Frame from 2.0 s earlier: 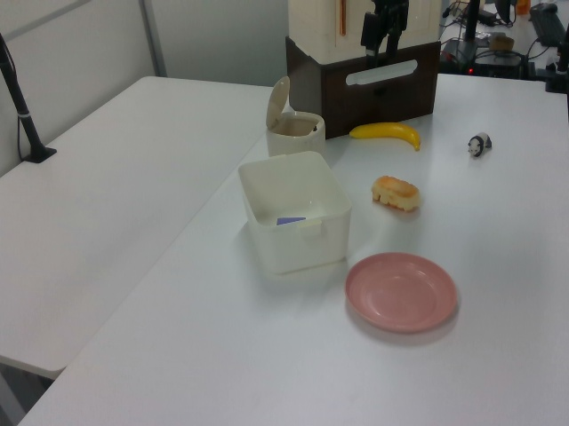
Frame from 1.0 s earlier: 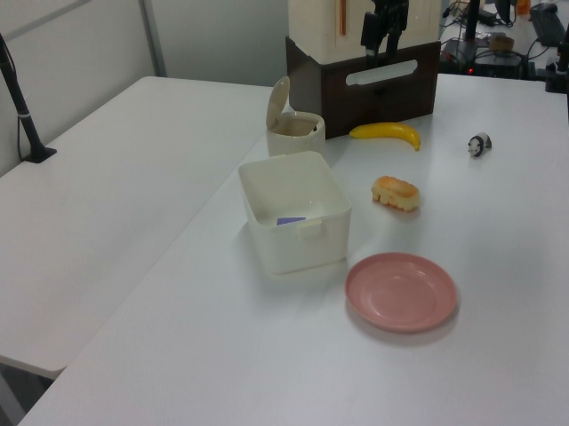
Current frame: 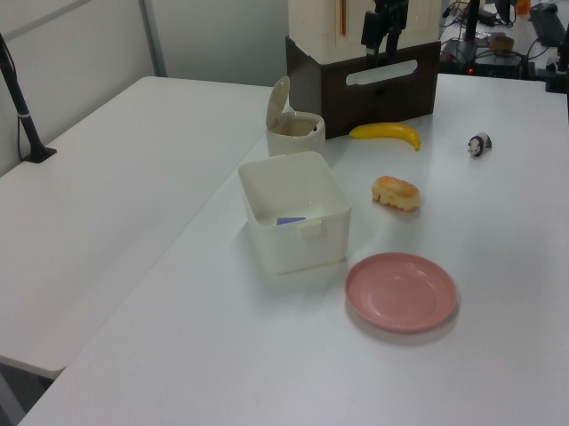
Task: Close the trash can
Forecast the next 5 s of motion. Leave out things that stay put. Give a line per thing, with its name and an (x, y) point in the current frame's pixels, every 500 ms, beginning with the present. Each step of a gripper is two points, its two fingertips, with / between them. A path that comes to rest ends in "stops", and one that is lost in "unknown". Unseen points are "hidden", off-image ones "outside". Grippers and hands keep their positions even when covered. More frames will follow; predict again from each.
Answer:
gripper: (390, 55)/(371, 66) (389, 55)/(371, 66) (388, 56)/(372, 67) (385, 61)/(371, 72) (347, 64)/(346, 65) (312, 54)/(312, 54) (276, 54)/(275, 54) (274, 80)/(274, 80) (277, 87)/(277, 87) (283, 90)/(283, 90) (297, 102)/(297, 103)

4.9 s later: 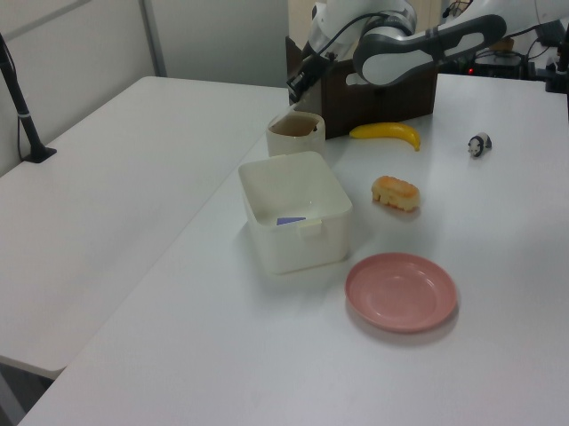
gripper: (293, 99)/(293, 99) (305, 114)/(304, 114) (309, 123)/(308, 123) (310, 126)/(310, 126) (307, 114)/(307, 114) (310, 57)/(310, 57) (371, 64)/(370, 64) (383, 66)/(374, 70) (379, 53)/(364, 61) (379, 41)/(360, 53) (380, 48)/(361, 59)

